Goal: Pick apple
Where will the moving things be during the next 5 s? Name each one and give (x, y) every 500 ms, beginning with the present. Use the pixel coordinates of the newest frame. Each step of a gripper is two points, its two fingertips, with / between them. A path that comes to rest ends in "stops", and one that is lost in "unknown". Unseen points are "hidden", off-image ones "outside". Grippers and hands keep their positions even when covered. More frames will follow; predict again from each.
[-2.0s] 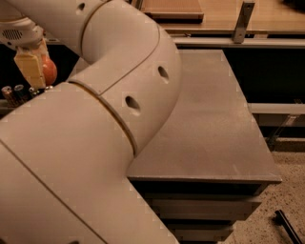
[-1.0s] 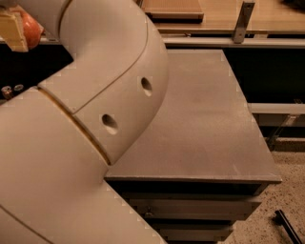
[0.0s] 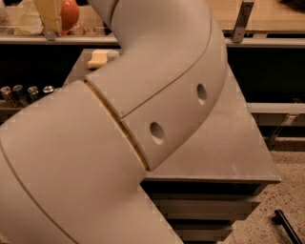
red apple: (62, 13) (83, 4) (100, 0) (108, 7) (102, 30) (98, 44) (93, 58) (92, 69) (92, 70) (89, 69) (86, 66)
clear plastic water bottle: (119, 88) (119, 88) (119, 88) (119, 88) (119, 88) (119, 88) (119, 88) (119, 88) (119, 85) (120, 80) (119, 83)
robot gripper with yellow fingers: (54, 33)/(70, 9) (73, 21)/(96, 2) (87, 16)/(116, 0) (91, 24)/(126, 6) (83, 51)/(124, 23) (79, 65)/(119, 37) (75, 79)/(115, 51) (74, 90)/(113, 62) (76, 89)/(111, 63) (74, 85)/(105, 62) (72, 81)/(99, 59)

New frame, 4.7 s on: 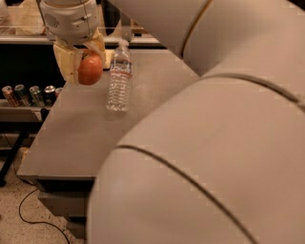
red apple: (88, 68) (88, 65) (92, 64) (97, 65) (103, 71) (99, 81) (95, 88) (98, 89) (110, 86) (118, 92) (121, 95)
clear plastic water bottle: (120, 78) (117, 84) (113, 86) (115, 87) (116, 87) (116, 87) (116, 87) (116, 87) (116, 87) hidden hidden
robot gripper with yellow fingers: (74, 84)/(103, 62) (74, 80)/(100, 59) (80, 78)/(104, 58) (84, 80)/(112, 59) (89, 89)/(122, 65) (81, 99)/(119, 76) (75, 107)/(117, 83) (77, 107)/(120, 86) (87, 102)/(132, 86) (93, 108)/(143, 96) (96, 111)/(147, 101)

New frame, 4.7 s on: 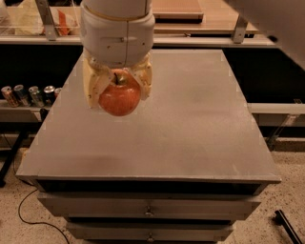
red apple: (120, 93) (122, 96) (123, 95) (124, 91) (123, 86) (132, 87) (141, 89) (142, 89) (142, 88) (141, 86) (137, 84)
robot gripper with yellow fingers: (94, 109)/(145, 98) (96, 112)/(148, 102) (98, 111)/(148, 101) (100, 107)/(147, 96) (102, 102)/(145, 90) (111, 100)/(153, 90) (120, 102)/(160, 91) (123, 102)/(161, 91) (124, 101)/(160, 89) (123, 99)/(158, 86) (119, 95)/(155, 84)

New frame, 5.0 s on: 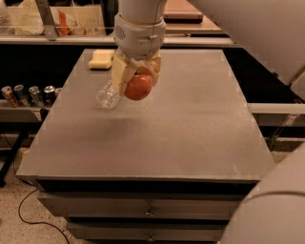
robot gripper with yellow fingers: (119, 95)/(155, 84) (114, 94)/(152, 84) (93, 91)/(167, 68) (93, 91)/(168, 68) (91, 90)/(165, 66) (87, 88)/(161, 62) (83, 87)/(156, 59) (86, 82)/(156, 57) (89, 76)/(157, 55) (94, 72)/(159, 55) (106, 65)/(171, 60)

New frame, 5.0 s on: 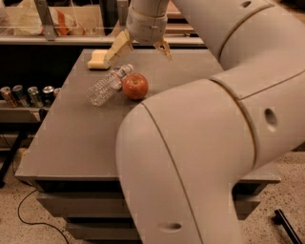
robot gripper with yellow fingers: (106, 65)/(171, 60) (115, 66)/(180, 65) (117, 70)/(185, 67) (114, 79)/(177, 68) (122, 87)/(161, 76) (135, 91)/(145, 87) (136, 91)/(141, 90) (131, 92)/(140, 89) (110, 89)/(152, 76) (92, 84)/(161, 62) (89, 84)/(156, 61)

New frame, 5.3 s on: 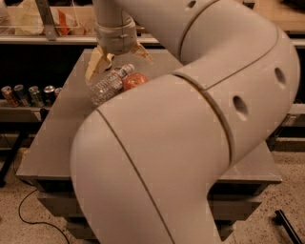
robot gripper with yellow fingers: (88, 84)/(152, 62) (86, 86)/(149, 65) (84, 89)/(145, 66) (87, 92)/(146, 69) (97, 92)/(157, 71) (107, 92)/(167, 74) (114, 95)/(176, 78) (128, 99)/(168, 85) (144, 98)/(153, 93) (144, 96)/(148, 94) (137, 92)/(142, 90)

